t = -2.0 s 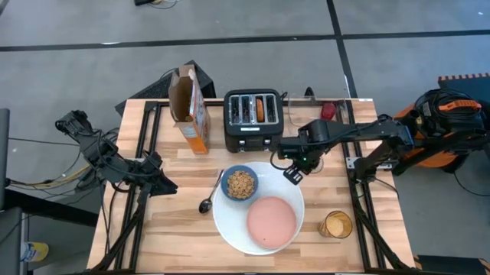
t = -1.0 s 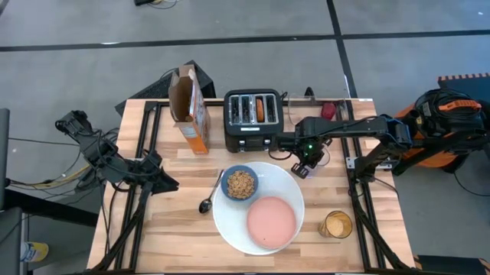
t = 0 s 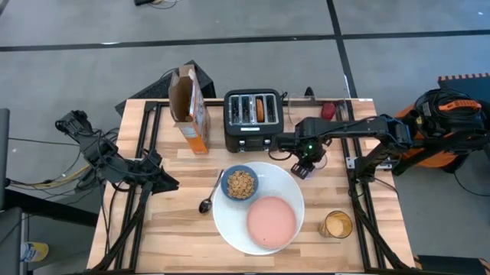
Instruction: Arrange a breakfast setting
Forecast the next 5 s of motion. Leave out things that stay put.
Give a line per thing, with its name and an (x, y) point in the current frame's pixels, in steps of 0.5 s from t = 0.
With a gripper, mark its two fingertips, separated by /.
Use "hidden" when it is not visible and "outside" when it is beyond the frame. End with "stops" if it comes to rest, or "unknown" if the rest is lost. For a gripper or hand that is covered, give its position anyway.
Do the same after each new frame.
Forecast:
robot's left gripper: (179, 184)/(179, 187) (181, 181)/(180, 185) (182, 178)/(182, 181) (183, 176)/(183, 179) (189, 164)/(189, 168) (191, 171)/(190, 177) (192, 173)/(190, 178) (196, 162)/(195, 167) stops
robot's right gripper: (311, 169)/(316, 162) (307, 173)/(313, 164) (299, 180)/(305, 172) (270, 190)/(276, 182) (238, 167)/(244, 163) (239, 123)/(246, 122) (254, 99)/(263, 99) (252, 105)/(261, 103) (257, 107)/(264, 106) (255, 112)/(262, 110) (260, 108)/(261, 108)

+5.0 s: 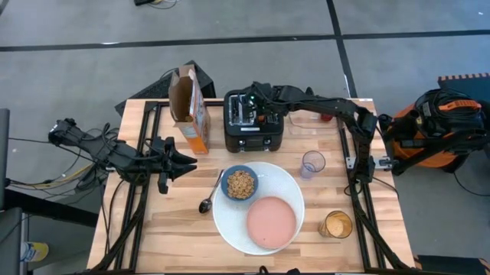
bagel half: (260, 112) (262, 109) (265, 100) (268, 132) (270, 164) (276, 197) (275, 217) (269, 224) (264, 229) (259, 233) (258, 233)
robot's left gripper: (197, 160)/(197, 165) (197, 161)/(197, 166) (197, 161)/(197, 166) (197, 164)/(196, 169) (196, 171)/(195, 177) (195, 177)/(194, 183) stops
robot's right gripper: (260, 108)/(261, 108) (262, 100)/(263, 100) (265, 92)/(265, 92) (268, 115)/(269, 115) (273, 156)/(273, 156) (281, 195)/(282, 195) (267, 214)/(268, 214) (264, 217)/(265, 217) (263, 220)/(263, 220) (257, 224)/(259, 223) (256, 223)/(260, 222)

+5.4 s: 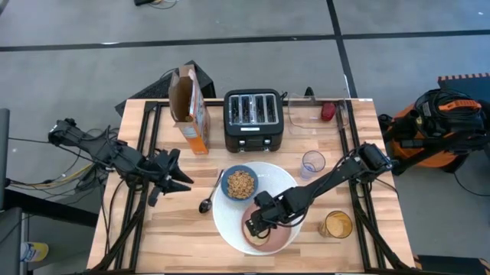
robot's left gripper: (194, 182)/(192, 187) (181, 184)/(178, 189) (176, 187)/(173, 192) (177, 192)/(174, 196) (181, 194)/(178, 199) (184, 190)/(181, 195) (188, 168)/(188, 172) stops
robot's right gripper: (255, 225)/(262, 221) (258, 225)/(266, 220) (258, 215)/(267, 210) (248, 202)/(257, 197) (258, 187)/(268, 182) (264, 169)/(274, 164) (273, 121)/(283, 116) (290, 88)/(300, 84) (298, 88)/(309, 85) (307, 101)/(326, 101) (313, 104)/(331, 108)

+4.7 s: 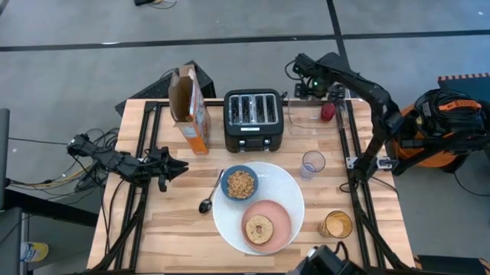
dark red apple: (328, 112) (328, 112) (328, 112) (328, 112) (328, 112) (328, 112) (327, 112) (325, 112) (321, 108) (308, 108) (291, 132)
robot's right gripper: (309, 100)/(328, 101) (314, 110)/(332, 114) (317, 112)/(334, 117) (320, 113)/(336, 119) (320, 111)/(335, 116) (320, 113)/(335, 119) (322, 113)/(332, 118) (321, 115)/(330, 119) (317, 108)/(326, 112) (306, 102)/(316, 106) (285, 131)/(293, 132)

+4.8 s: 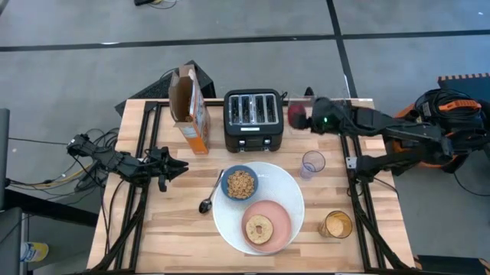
dark red apple: (296, 115) (283, 156) (281, 189) (279, 209) (278, 214) (278, 215) stops
robot's right gripper: (292, 117)/(301, 119) (280, 158)/(288, 158) (278, 200)/(287, 197) (275, 216)/(285, 212) (272, 222)/(283, 218) (273, 223)/(286, 218) (270, 219)/(284, 214) (275, 188)/(278, 168) (305, 164)/(304, 142) (311, 170)/(308, 149) (310, 175)/(307, 155)

